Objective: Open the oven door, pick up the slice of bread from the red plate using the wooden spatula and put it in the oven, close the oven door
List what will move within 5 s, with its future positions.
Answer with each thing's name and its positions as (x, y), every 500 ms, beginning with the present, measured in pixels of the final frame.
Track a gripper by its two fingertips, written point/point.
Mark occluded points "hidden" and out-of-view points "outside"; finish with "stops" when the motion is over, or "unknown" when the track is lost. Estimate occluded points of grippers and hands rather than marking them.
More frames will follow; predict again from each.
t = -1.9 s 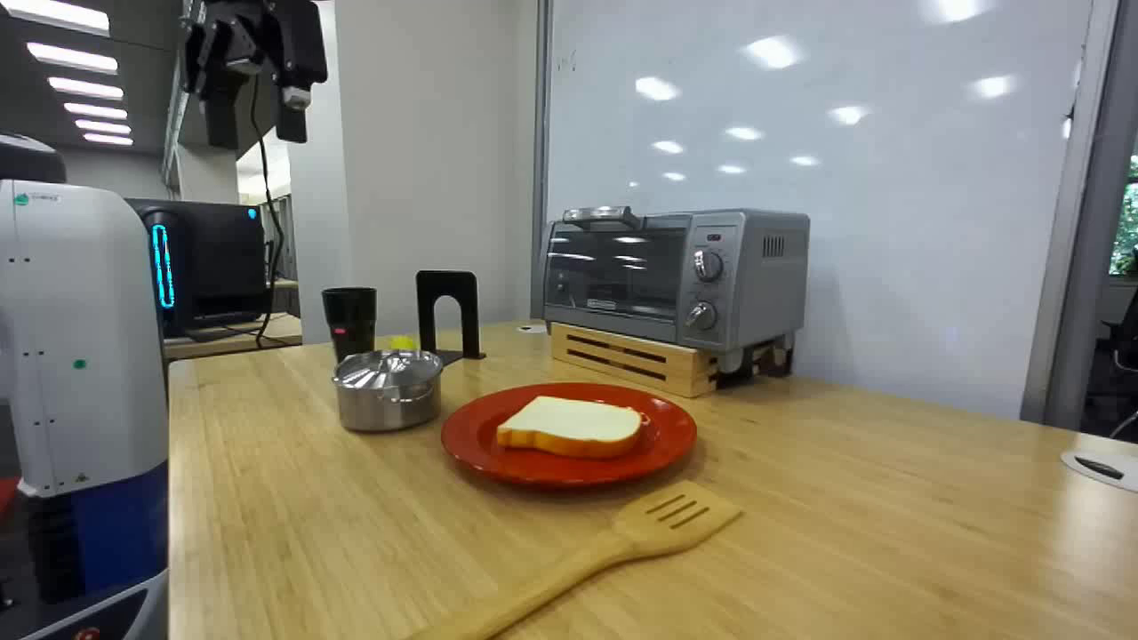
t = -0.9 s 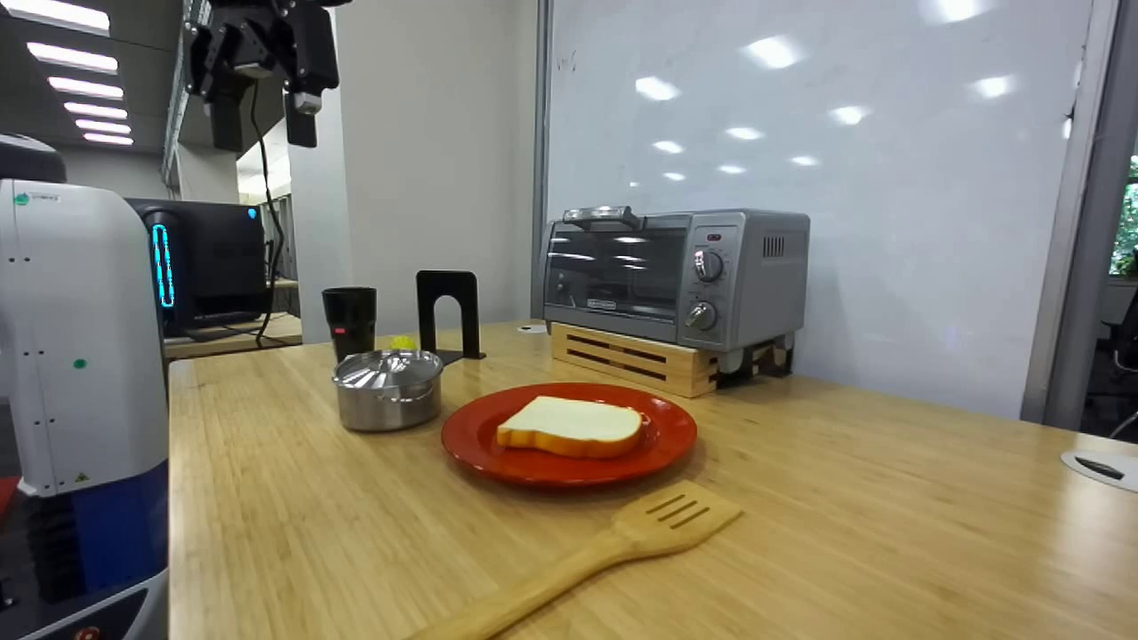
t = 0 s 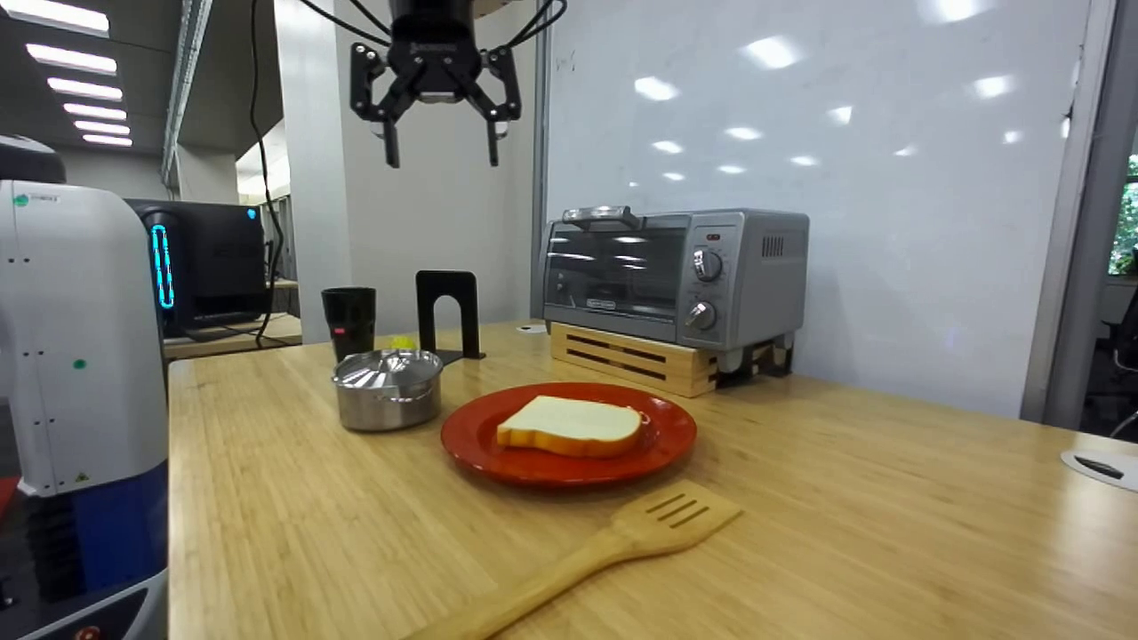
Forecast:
black robot gripper: (393, 167)/(494, 165) (469, 160)/(548, 151) (495, 158)/(567, 145) (507, 157)/(573, 143) (538, 172)/(595, 156) (565, 194)/(613, 178) (570, 211)/(613, 193) (564, 218)/(608, 202) (567, 225)/(613, 209) (559, 240)/(606, 230) (544, 248)/(592, 240)

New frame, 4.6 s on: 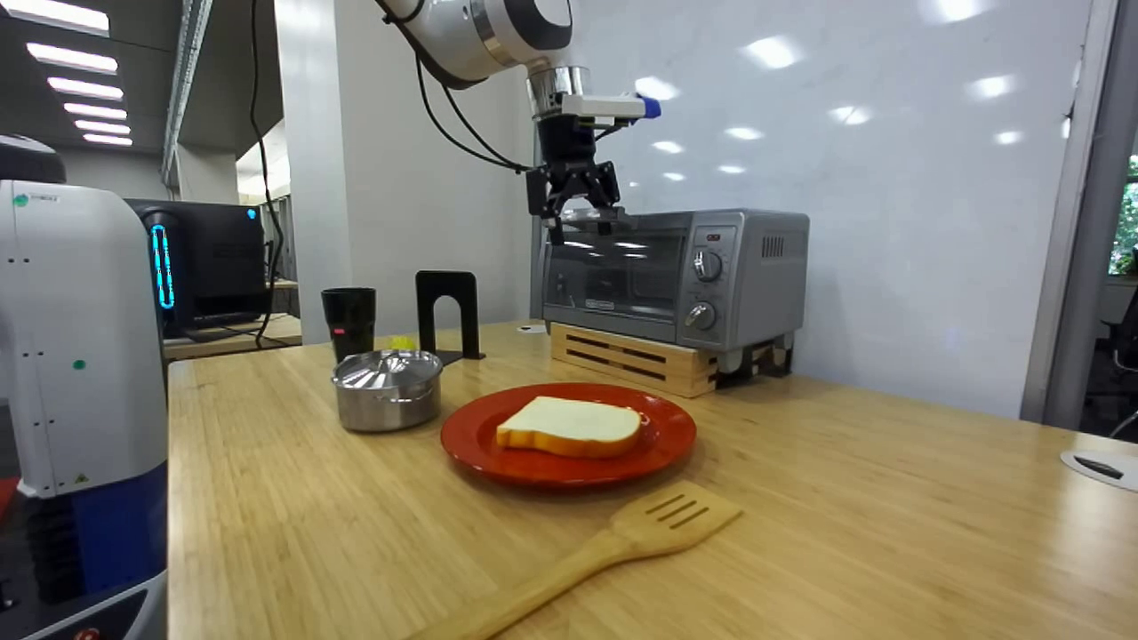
glass oven door: (613, 274) (609, 275) (605, 277) (602, 280) (594, 286) (583, 300) (571, 326) (564, 343) stops
black robot gripper: (557, 244)/(605, 235) (541, 249)/(589, 241) (525, 254)/(573, 248) (516, 254)/(565, 248) (500, 248)/(550, 240) (485, 246)/(538, 242) (483, 232)/(543, 225) (482, 208)/(549, 196) (484, 183)/(558, 164) (478, 186)/(554, 166) (452, 222)/(546, 199)

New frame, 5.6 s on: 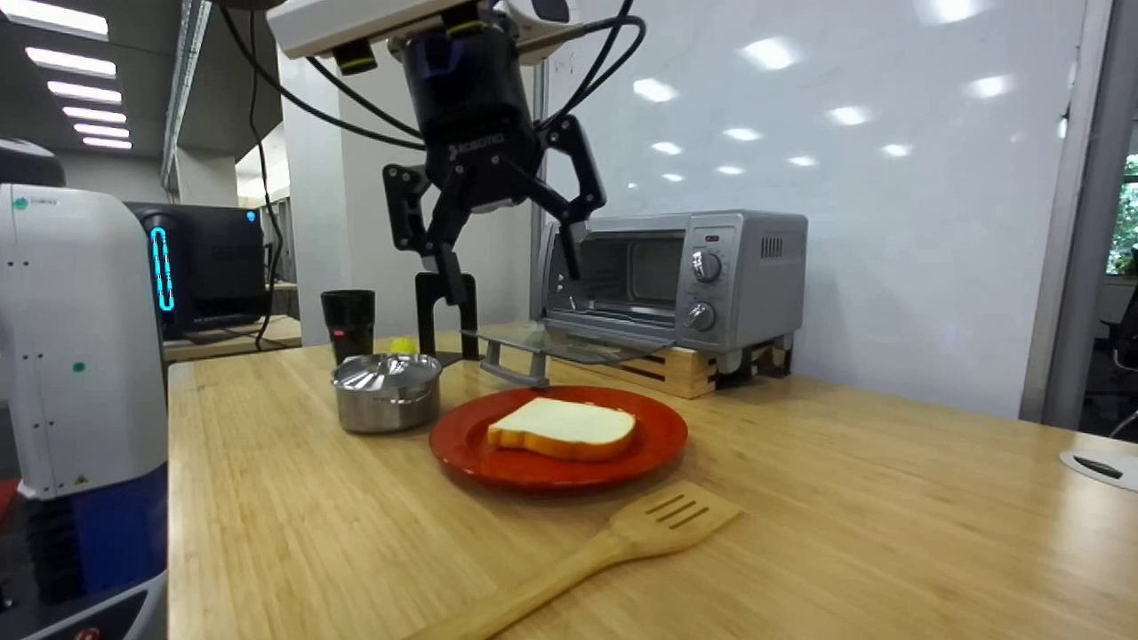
red plate: (558, 436) (558, 436) (558, 436) (558, 436) (558, 436) (558, 436) (558, 436) (558, 436) (558, 436) (557, 435) (539, 423)
wooden spatula: (574, 567) (574, 567) (574, 567) (574, 567) (574, 567) (574, 567) (574, 567) (574, 567) (570, 566) (531, 557) (413, 523)
black robot gripper: (455, 302)/(576, 279) (457, 318)/(581, 299) (460, 342)/(575, 340) (451, 386)/(561, 408) (440, 436)/(547, 480) (433, 490)/(538, 556) (437, 550)/(535, 631) (439, 585)/(522, 638) (455, 605)/(496, 638) (452, 592)/(488, 625) (366, 539)/(402, 561)

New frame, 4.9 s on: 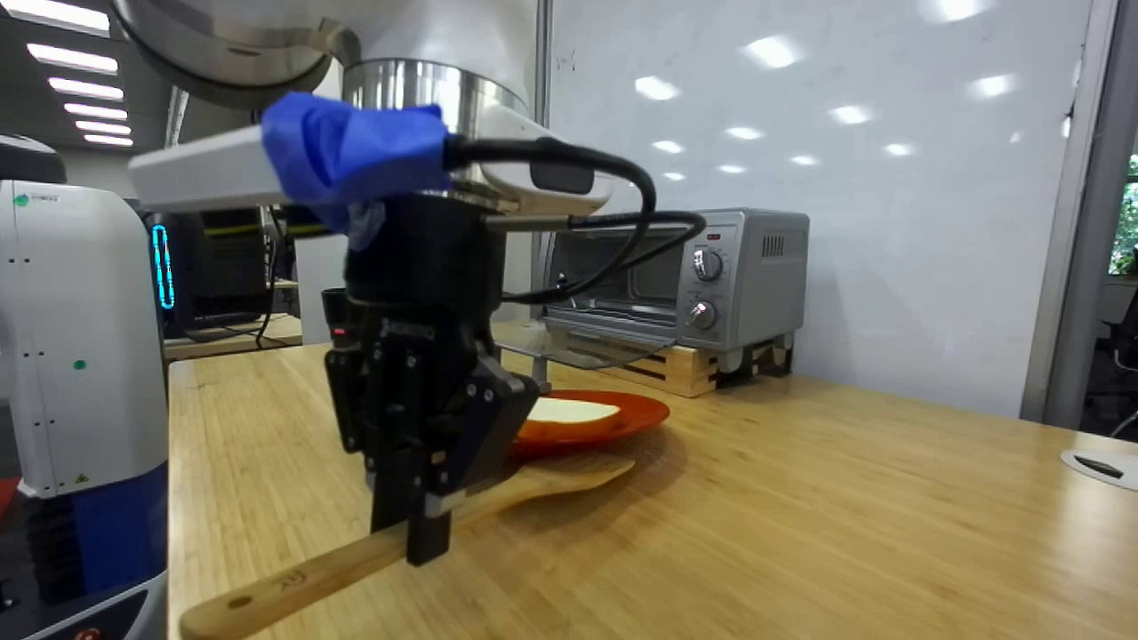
red plate: (541, 421) (526, 432) stops
wooden spatula: (436, 524) (267, 517) (133, 537) (160, 367) (204, 324) (245, 336) (301, 362) (322, 376) (312, 372) (305, 376) (300, 395)
black robot gripper: (391, 540)/(427, 562) (196, 527)/(233, 553) (0, 516)/(0, 551) (9, 308)/(23, 330) (98, 285)/(126, 303) (224, 332)/(263, 350) (287, 363)/(320, 380) (302, 376)/(331, 396) (291, 372)/(318, 390) (281, 375)/(307, 394) (274, 393)/(296, 414)

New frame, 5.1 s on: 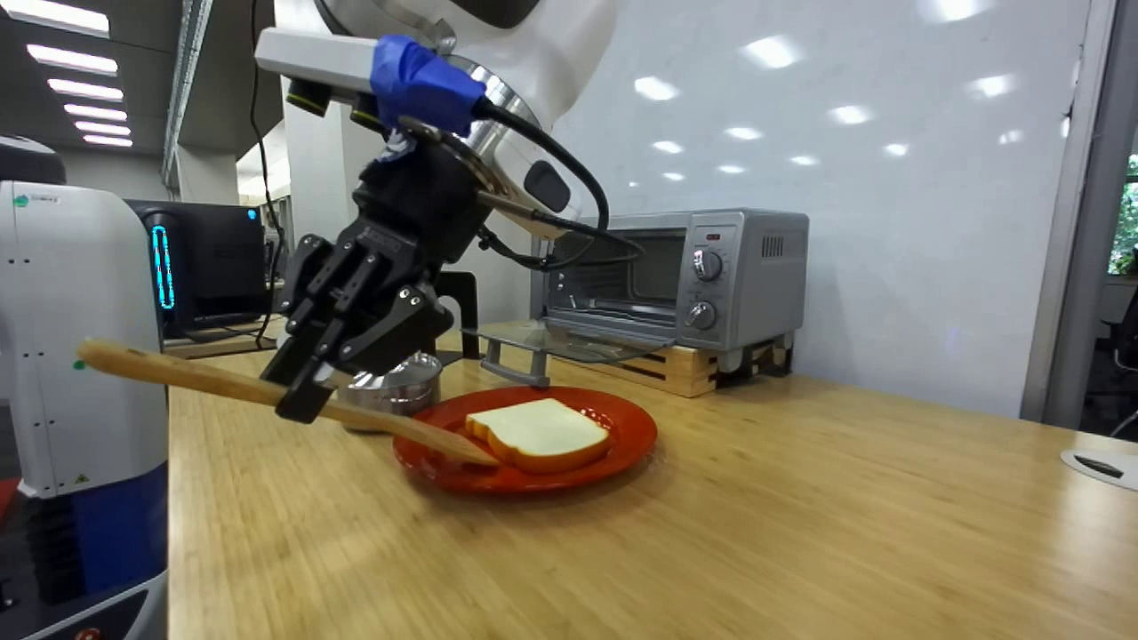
slice of bread: (539, 434) (548, 428) (549, 421) (548, 423) (548, 420) (561, 418) (557, 418) (529, 401) (498, 381) (484, 346) (507, 287)
wooden spatula: (299, 402) (358, 408) (418, 428) (461, 472) (485, 470) (519, 482) (510, 491) (475, 477) (435, 459) (408, 426) (431, 354)
black robot gripper: (272, 400)/(293, 421) (329, 409)/(351, 426) (388, 432)/(414, 444) (429, 480)/(464, 491) (455, 478)/(496, 486) (493, 494)/(534, 498) (485, 505)/(526, 509) (446, 493)/(487, 497) (402, 477)/(444, 481) (376, 440)/(419, 444) (403, 364)/(443, 368)

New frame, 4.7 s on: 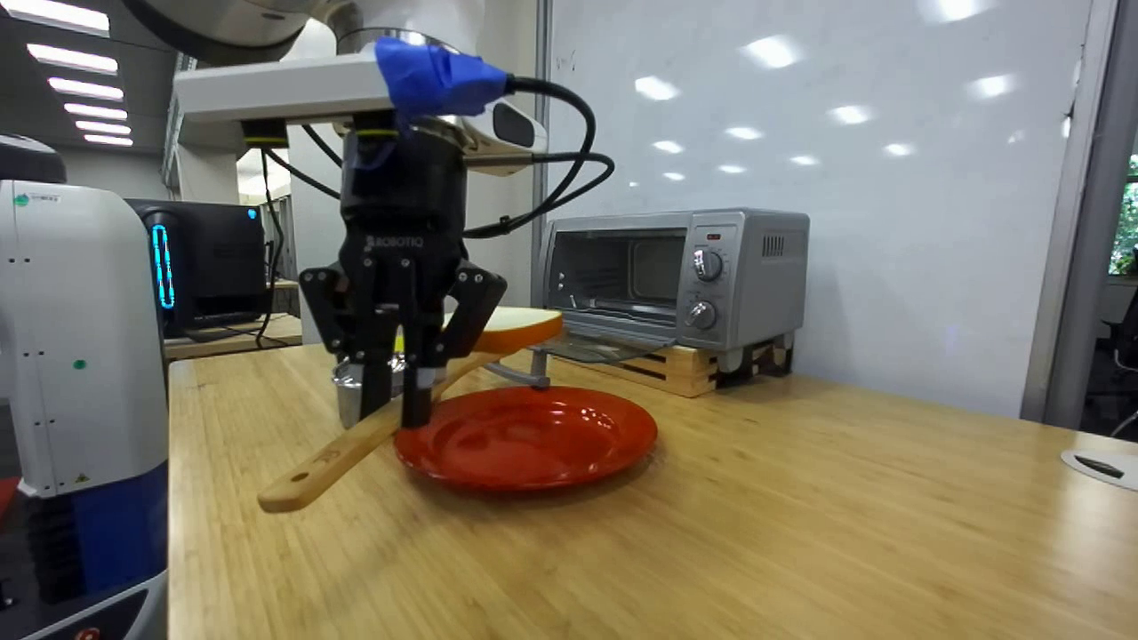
slice of bread: (484, 331) (519, 266) (549, 236) (570, 235) (590, 236) (594, 228) (596, 230) (598, 235) (611, 243) (624, 251) (633, 252)
wooden spatula: (402, 412) (445, 324) (490, 271) (525, 258) (558, 251) (571, 240) (573, 241) (579, 246) (597, 253) (615, 260) (631, 263)
black robot gripper: (372, 423)/(414, 427) (418, 335)/(458, 338) (463, 282)/(499, 286) (497, 267)/(531, 270) (530, 258)/(560, 260) (544, 243)/(573, 245) (548, 243)/(577, 244) (553, 249)/(581, 251) (574, 255)/(602, 256) (596, 260)/(624, 262) (612, 267)/(638, 268)

